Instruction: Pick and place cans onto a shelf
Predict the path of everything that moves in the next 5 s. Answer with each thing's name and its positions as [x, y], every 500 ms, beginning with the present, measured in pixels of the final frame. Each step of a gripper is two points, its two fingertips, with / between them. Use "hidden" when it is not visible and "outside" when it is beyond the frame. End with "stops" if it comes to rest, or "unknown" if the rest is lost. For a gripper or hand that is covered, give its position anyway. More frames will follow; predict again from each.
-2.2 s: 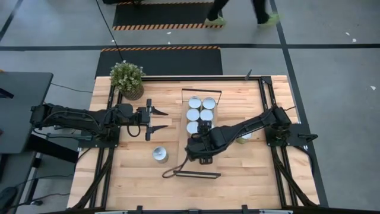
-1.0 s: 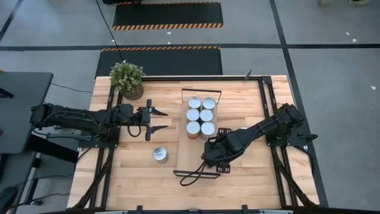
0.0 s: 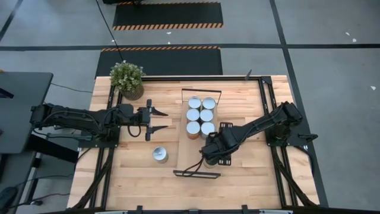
robot's right gripper: [223, 152]/[224, 136] [219, 158]/[221, 142] [227, 149]/[230, 134] [233, 138]/[241, 126] [236, 137]/[246, 126] [240, 140]/[248, 130] [229, 137]/[236, 127] [222, 145]/[228, 132] [213, 151]/[214, 137] [209, 153]/[210, 139] [212, 151]/[214, 136]

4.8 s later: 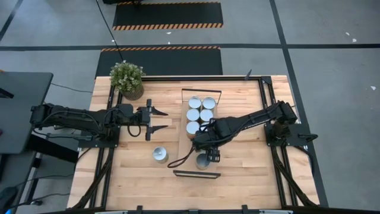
robot's left gripper: [168, 115]/[168, 125] [168, 115]/[168, 126] [168, 115]/[168, 126] [168, 115]/[168, 126] [168, 115]/[168, 126] [168, 114]/[168, 125] [163, 120]/[162, 131] [151, 137]/[151, 146] [150, 152]/[151, 161] [154, 155]/[154, 166] [157, 148]/[159, 163]
robot's right gripper: [210, 150]/[212, 136] [213, 154]/[214, 140] [211, 153]/[212, 138] [211, 152]/[212, 136] [222, 151]/[223, 135] [220, 144]/[220, 129] [222, 134]/[226, 119] [222, 131]/[225, 116] stops

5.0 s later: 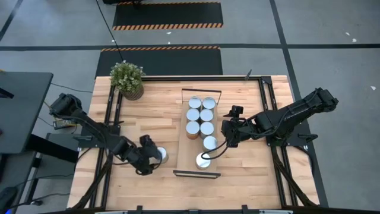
green-labelled can: [160, 155] [162, 156] [163, 153] [167, 148] [167, 147] [166, 146] [169, 145] [178, 145] [186, 144] [189, 143] [190, 144]
robot's left gripper: [157, 148]/[159, 163] [160, 149]/[161, 164] [156, 141]/[157, 157] [152, 142]/[156, 156] [160, 144]/[166, 158] [164, 141]/[171, 153] [165, 140]/[170, 151] [177, 139]/[178, 152] [189, 138]/[189, 151] stops

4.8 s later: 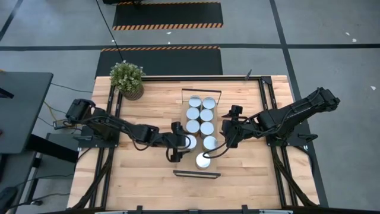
robot's left gripper: [190, 135]/[190, 151] [188, 134]/[189, 151] [186, 131]/[188, 149] [182, 132]/[183, 149] [181, 130]/[183, 147] [178, 126]/[178, 144] [169, 123]/[170, 140] [154, 113]/[156, 128] [146, 107]/[149, 122] stops
robot's right gripper: [220, 132]/[222, 117] [220, 133]/[222, 118] [220, 135]/[222, 120] [220, 142]/[221, 127] [216, 145]/[216, 130] [220, 140]/[220, 125] [225, 139]/[225, 124] [228, 135]/[227, 120] [231, 128]/[230, 113] [236, 123]/[236, 109] [238, 121]/[238, 107]

